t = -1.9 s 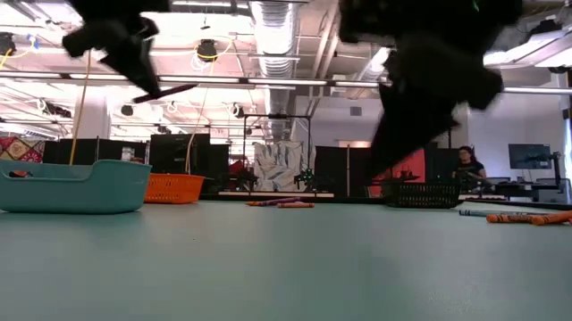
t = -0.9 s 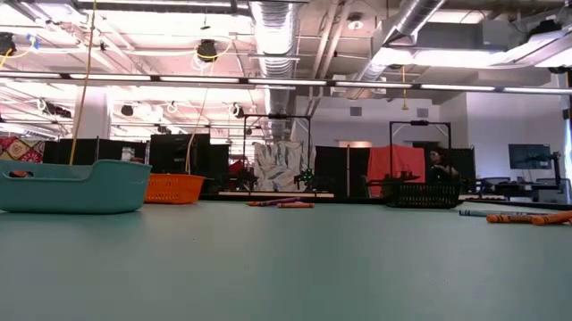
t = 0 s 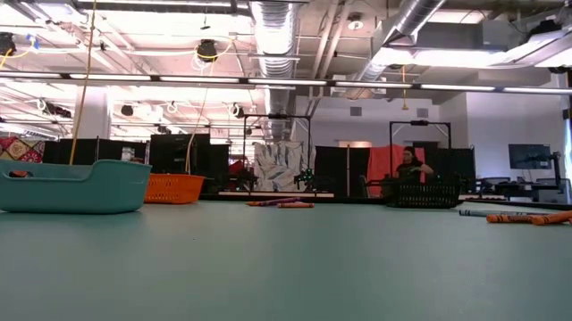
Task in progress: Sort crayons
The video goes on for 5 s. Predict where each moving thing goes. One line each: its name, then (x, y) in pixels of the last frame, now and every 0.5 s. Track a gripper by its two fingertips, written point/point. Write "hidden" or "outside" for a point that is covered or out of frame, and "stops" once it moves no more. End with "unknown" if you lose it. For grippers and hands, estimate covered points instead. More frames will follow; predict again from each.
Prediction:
purple crayon: hidden hidden hidden (316, 84) (356, 120) (395, 151) (408, 158) hidden hidden hidden hidden
robot's left gripper: outside outside outside (242, 64)/(228, 63) (230, 93)/(217, 94) (224, 97)/(212, 98) (222, 97)/(208, 96) (219, 98)/(205, 96) (211, 104)/(197, 102) (192, 106)/(173, 96) (191, 112)/(175, 104)
robot's right gripper: outside outside outside (291, 55)/(291, 55) (351, 134)/(351, 134) (393, 155)/(393, 155) (403, 170)/(403, 170) (407, 178)/(407, 177) (401, 174)/(403, 172) (389, 164)/(387, 164) (397, 154)/(390, 157)

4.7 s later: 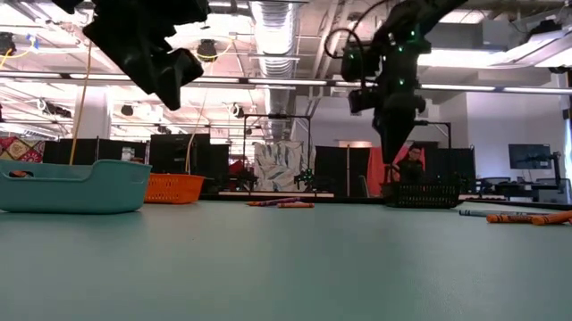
robot's left gripper: (178, 108)/(158, 94) (193, 113)/(179, 105) stops
robot's right gripper: (388, 161)/(385, 163) (413, 147)/(400, 150) (438, 130)/(418, 135) (432, 128)/(415, 133) (425, 123)/(409, 128) (430, 119)/(412, 124) (430, 114)/(411, 120) (502, 70)/(461, 88) outside outside (451, 165)/(440, 156)

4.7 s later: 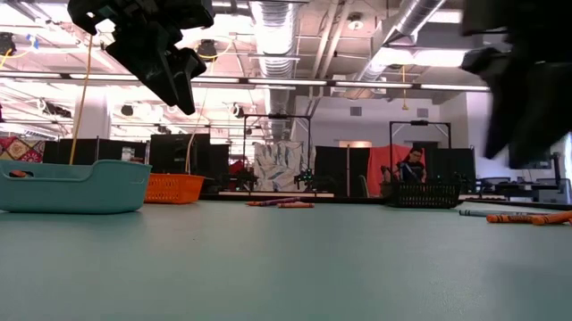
light blue crayon: (490, 213) (490, 213) (490, 213) (490, 213) (490, 213) (490, 213) (490, 213) (487, 214) (470, 212) (461, 211) (461, 211)
robot's right gripper: (517, 166)/(494, 157) (436, 167)/(427, 158) (447, 185)/(441, 176) (472, 197)/(469, 193) (472, 208)/(470, 204) (468, 202)/(469, 200) (471, 222)/(473, 220) (464, 216)/(464, 216) (431, 207)/(431, 207) stops

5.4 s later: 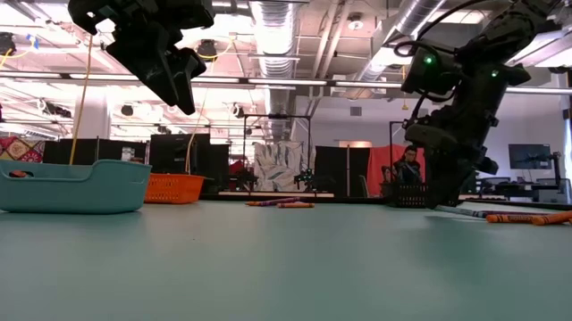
light blue crayon: (461, 211) (461, 211) (456, 193) (424, 146) (394, 104) (361, 51) hidden hidden hidden hidden (194, 52)
robot's left gripper: (193, 112)/(179, 105) (193, 112)/(179, 105) (193, 112)/(179, 105) (194, 112)/(180, 104) (212, 100)/(202, 89) (242, 86)/(235, 72) (329, 9)/outside outside outside outside (156, 84)/(155, 84)
robot's right gripper: (431, 207)/(431, 207) (430, 206)/(430, 206) (427, 192)/(427, 192) (397, 142)/(397, 142) (368, 101)/(368, 101) (337, 41)/(337, 41) outside outside outside outside (339, 14)/(335, 24)

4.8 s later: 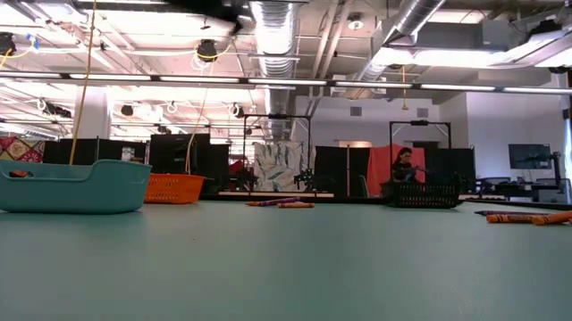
light blue crayon: (236, 20) (131, 101) (54, 152) (18, 170) stops
robot's left gripper: (251, 24)/(251, 24) (100, 123)/(99, 124) (70, 172)/(67, 174) (86, 130)/(79, 133) outside outside outside outside outside outside outside
robot's right gripper: outside (352, 33)/(344, 43) (373, 14)/(358, 29) (384, 4)/(366, 21) (418, 17)/(388, 34) outside/(382, 14) outside outside outside/(401, 1) stops

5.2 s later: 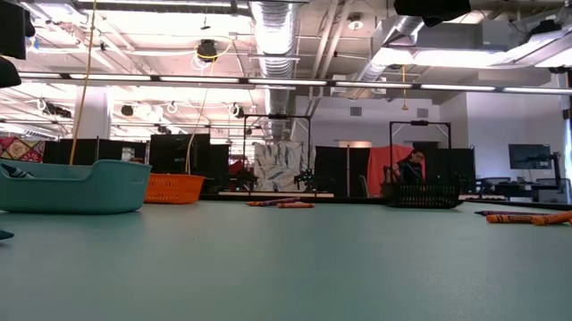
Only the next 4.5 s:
light blue crayon: (2, 235) (2, 235) (19, 191) (37, 147) (55, 103) (64, 134) hidden hidden hidden hidden
robot's left gripper: outside outside outside (10, 224)/(9, 224) (70, 108)/(70, 108) (77, 138)/(77, 138) (77, 157)/(69, 161) (42, 153)/(16, 154) outside outside
robot's right gripper: outside/(401, 2) outside/(400, 3) outside outside/(416, 5) outside/(418, 10) outside/(418, 10) outside/(421, 11) outside/(422, 11) outside/(423, 16) outside/(422, 16)

